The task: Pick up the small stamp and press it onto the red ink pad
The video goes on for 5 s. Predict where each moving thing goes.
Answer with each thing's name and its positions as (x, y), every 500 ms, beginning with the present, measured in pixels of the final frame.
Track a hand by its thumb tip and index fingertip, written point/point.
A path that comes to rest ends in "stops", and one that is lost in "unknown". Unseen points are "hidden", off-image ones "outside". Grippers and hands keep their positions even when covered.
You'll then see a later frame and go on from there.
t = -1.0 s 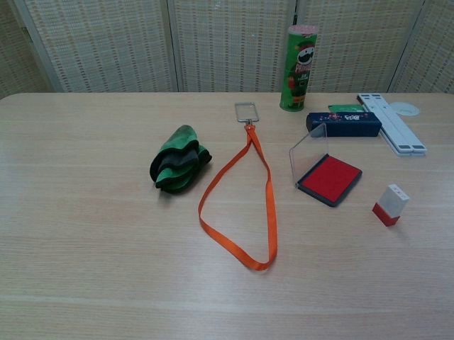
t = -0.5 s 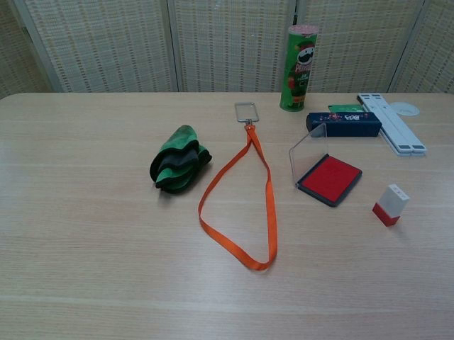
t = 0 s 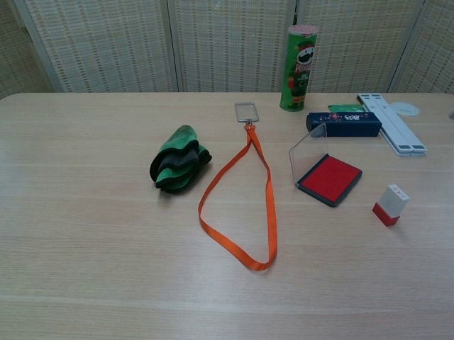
small white and red stamp: (391, 205) (391, 205) (391, 205) (391, 205) (388, 192) (375, 169) (351, 159) (341, 166) (341, 170) (345, 167) (353, 172)
right robot hand: (453, 156)/(451, 116) (423, 197)/(384, 161) (414, 205)/(378, 173) (404, 207)/(385, 186) (399, 195)/(388, 175) (386, 171)/(376, 152) (359, 158)/(350, 142) (347, 166)/(339, 150) (347, 172)/(338, 156) (351, 171)/(342, 154) (362, 176)/(350, 158)

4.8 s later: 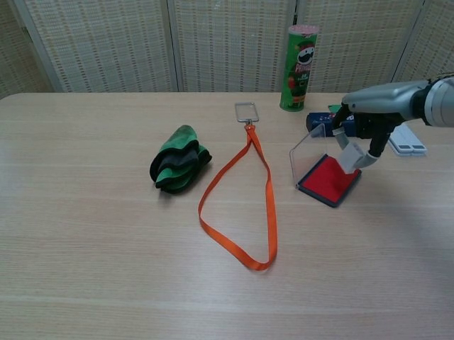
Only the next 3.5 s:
small white and red stamp: (348, 161) (360, 187) (356, 200) (352, 211) stops
right robot hand: (356, 165)/(346, 148) (370, 191)/(357, 173) (365, 205)/(351, 186) (361, 216)/(347, 197) (362, 213)/(347, 196) (367, 212)/(333, 187) (411, 168)/(369, 130) (453, 124)/(409, 76)

